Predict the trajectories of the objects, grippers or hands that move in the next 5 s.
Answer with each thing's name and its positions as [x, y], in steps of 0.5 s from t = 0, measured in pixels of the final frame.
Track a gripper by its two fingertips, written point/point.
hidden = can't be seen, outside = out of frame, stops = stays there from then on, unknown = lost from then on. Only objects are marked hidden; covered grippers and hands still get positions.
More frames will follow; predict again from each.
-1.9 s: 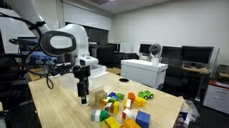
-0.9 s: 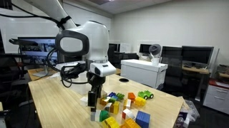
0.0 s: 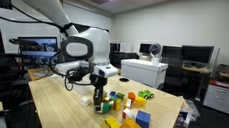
green, white and gray block: [103, 108] [99, 62] [88, 71] [78, 84] [78, 84] stops
tan block: [101, 96] [101, 96] [101, 96] [101, 96] [101, 96] [101, 96] [100, 96] [97, 86] [91, 55] [82, 70] [77, 76]
gripper: [98, 113]/[99, 108] [99, 62]/[98, 60] [67, 65]/[65, 63] [75, 68]/[70, 64] [94, 62]/[90, 57] [94, 96]/[92, 86] [103, 97]/[99, 90] [102, 90]/[99, 85] [89, 51]/[85, 48] [76, 62]/[70, 58] [93, 58]/[87, 54]

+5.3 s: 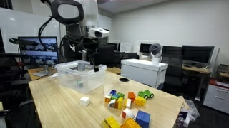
white block: [85, 101] [85, 101] [85, 101] [84, 101] [84, 101] [87, 98] [90, 95] [93, 72] hidden hidden hidden
gripper: [96, 71]/[92, 65] [80, 104]/[79, 94] [88, 105]/[86, 98] [98, 86]/[98, 84] [76, 108]/[77, 99] [87, 102]/[86, 95] [88, 104]/[87, 101] [105, 69]/[104, 66] [90, 63]/[87, 60] [103, 79]/[101, 72] outside/[102, 112]

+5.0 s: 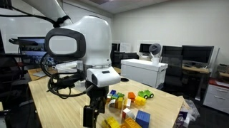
yellow car-shaped block: [111, 124] [111, 124] [112, 118] [115, 113] [118, 111] [115, 113] [115, 112] [114, 87] [104, 70] [90, 76] [77, 80]
large blue block: [143, 119] [143, 119] [146, 119] [150, 119] stops
large orange block: [130, 126] [130, 126] [133, 123] [135, 121] stops
red and white curved block: [128, 114] [128, 114] [129, 113] [129, 111] stops
gripper: outside/[102, 112] [109, 127]/[114, 111] [117, 109]/[118, 104] [105, 103]/[107, 96] [111, 114]/[114, 103] [115, 116]/[116, 107] [115, 115]/[116, 111] [119, 86]/[119, 83] [97, 60]/[96, 59] [89, 58]/[86, 55] [104, 69]/[102, 63]

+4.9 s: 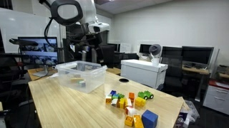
orange and white block: [108, 99] [108, 99] [108, 99] [108, 99] [108, 100] [109, 85] [111, 61] [97, 70] [82, 80] stops
gripper: [103, 65]/[101, 60] [105, 95]/[106, 86] [107, 93]/[106, 85] [111, 102]/[110, 94] [111, 105]/[110, 98] [114, 97]/[113, 92] [115, 63]/[113, 60] [89, 64]/[87, 61] [94, 66]/[91, 61] [104, 80]/[103, 72] [118, 98]/[117, 88]

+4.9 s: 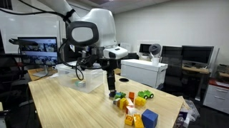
white, brown and yellow block: [120, 103] [120, 103] [120, 103] [121, 99] [116, 77] [98, 65] [83, 79] stops
gripper: [113, 95]/[113, 85] [123, 102]/[122, 92] [122, 109]/[121, 101] [124, 106]/[123, 102] [125, 76]/[124, 74] [99, 61]/[98, 59] [93, 66]/[90, 62] [107, 72]/[105, 66] [111, 96]/[110, 87] [119, 103]/[117, 94] [123, 101]/[121, 95]

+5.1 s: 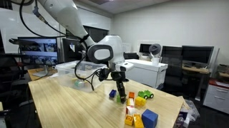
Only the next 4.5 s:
lime and blue block: [121, 98] [121, 100] [121, 100] [121, 100] [121, 100] [120, 100] [121, 101] [114, 92] [99, 72] [89, 59]
gripper: [123, 101]/[121, 96] [123, 80]/[123, 79] [116, 62]/[116, 61] [116, 96]/[115, 90] [115, 106]/[114, 97] [122, 102]/[120, 95] [123, 104]/[122, 100] [129, 88]/[128, 85] [112, 55]/[111, 53] [89, 63]/[87, 60]

